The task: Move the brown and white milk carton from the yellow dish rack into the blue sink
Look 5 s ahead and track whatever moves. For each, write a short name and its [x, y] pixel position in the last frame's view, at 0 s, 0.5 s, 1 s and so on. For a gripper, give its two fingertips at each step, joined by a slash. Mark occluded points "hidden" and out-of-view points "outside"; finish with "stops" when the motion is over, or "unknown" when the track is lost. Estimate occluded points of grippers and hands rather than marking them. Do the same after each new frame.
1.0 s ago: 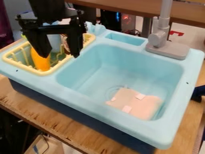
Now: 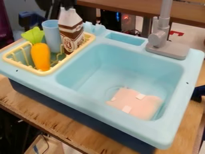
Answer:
brown and white milk carton: [71, 32] [71, 32] [71, 32] [73, 32] [73, 32] [72, 16] [81, 29] [96, 46] [102, 51] [105, 54] [107, 56]
black robot gripper: [45, 8]/[69, 9] [50, 8]/[72, 9] [56, 15]/[80, 17] [61, 18]/[80, 21] [61, 19]/[80, 21] [58, 0]/[76, 1] [68, 10]/[86, 12] [84, 30]/[104, 33] [89, 37]/[110, 40] [91, 41]/[114, 44] [93, 43]/[116, 46]

